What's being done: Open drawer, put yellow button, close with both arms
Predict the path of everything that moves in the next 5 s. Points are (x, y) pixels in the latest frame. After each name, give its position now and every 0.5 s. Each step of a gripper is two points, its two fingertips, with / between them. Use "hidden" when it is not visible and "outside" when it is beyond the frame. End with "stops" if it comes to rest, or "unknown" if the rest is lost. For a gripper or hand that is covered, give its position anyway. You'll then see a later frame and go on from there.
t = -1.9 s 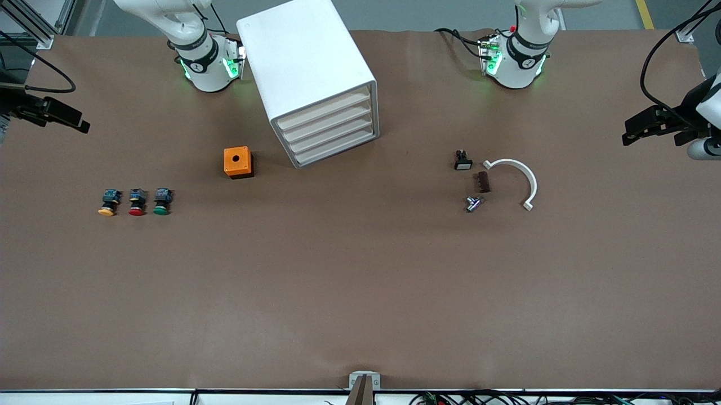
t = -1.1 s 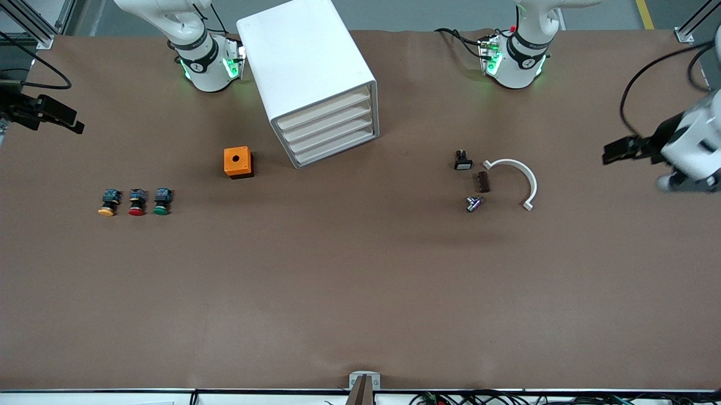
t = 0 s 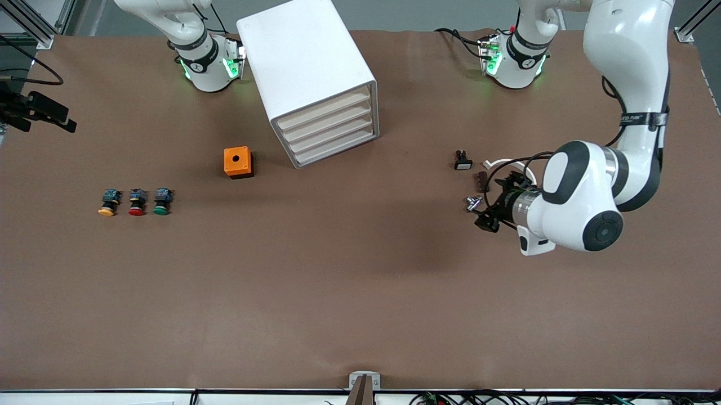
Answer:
yellow push button: (109, 202) (109, 202) (109, 202) (109, 202) (109, 202) (109, 202) (109, 202) (109, 202) (107, 202) (106, 201) (136, 178)
white drawer: (309, 70) (309, 70) (309, 70) (309, 70) (309, 70) (309, 70) (309, 70) (318, 90) (329, 112) (334, 122) (331, 124)
robot's left gripper: (474, 210)/(494, 182) (426, 184)/(433, 153) (390, 154)/(393, 127) (371, 135)/(373, 116) (359, 119)/(361, 102) (351, 104)/(352, 89) (349, 94)/(349, 92) (358, 107)/(358, 105) (373, 132)/(373, 129) (380, 143)/(380, 140) (386, 157)/(387, 142)
robot's right gripper: (31, 128)/(73, 128) (8, 124)/(50, 127) (39, 167)/(78, 171) (40, 192)/(77, 198) (69, 203)/(100, 208) (73, 198)/(102, 203) (86, 194)/(114, 199) (94, 191)/(121, 196) (103, 191)/(115, 193) (105, 189)/(117, 191) (140, 158)/(153, 163)

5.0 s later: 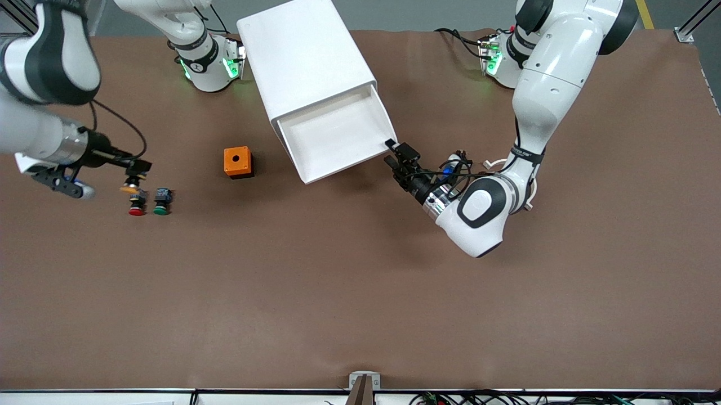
yellow push button: (132, 180) (211, 150) (276, 137) (327, 133) (345, 137) (345, 137) (345, 137) hidden hidden hidden hidden
white drawer: (331, 124) (331, 124) (331, 124) (331, 124) (331, 124) (331, 124) (331, 124) (327, 116) (321, 103) (313, 82) (311, 76)
robot's left gripper: (385, 156)/(386, 141) (393, 164)/(407, 137) (420, 184)/(443, 158) (428, 218)/(453, 195) (418, 243)/(445, 222) (394, 230)/(423, 212) (364, 199)/(394, 185) (345, 174)/(376, 163) (331, 158)/(361, 147) (323, 143)/(351, 130) (318, 136)/(344, 120)
robot's right gripper: (137, 160)/(150, 165) (228, 122)/(240, 131) (300, 106)/(311, 117) (335, 117)/(347, 126) (346, 112)/(366, 128) (310, 114)/(341, 133) (194, 153)/(231, 166) (96, 165)/(134, 171) (82, 164)/(122, 169) (59, 152)/(95, 159) (48, 139)/(85, 146)

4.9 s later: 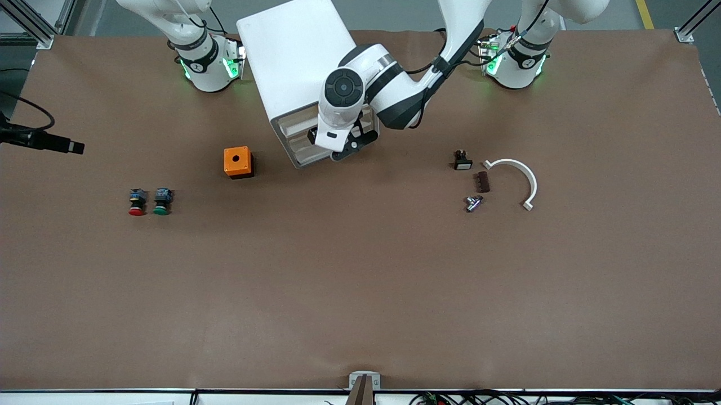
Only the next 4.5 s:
robot's left gripper: (319, 137)/(346, 123) (316, 134)/(342, 118) (317, 135)/(343, 118) (360, 180)/(386, 158) (449, 181)/(484, 163) (539, 156)/(580, 149) (592, 152)/(633, 151) (605, 164)/(649, 162) (610, 148)/(656, 147) unknown
robot's right gripper: (47, 141)/(81, 149) (48, 133)/(92, 139) (41, 129)/(83, 133) (22, 122)/(65, 123) (26, 118)/(70, 118) (34, 117)/(78, 116) (31, 117)/(75, 116) (20, 113)/(65, 113) (12, 110)/(56, 110) unknown

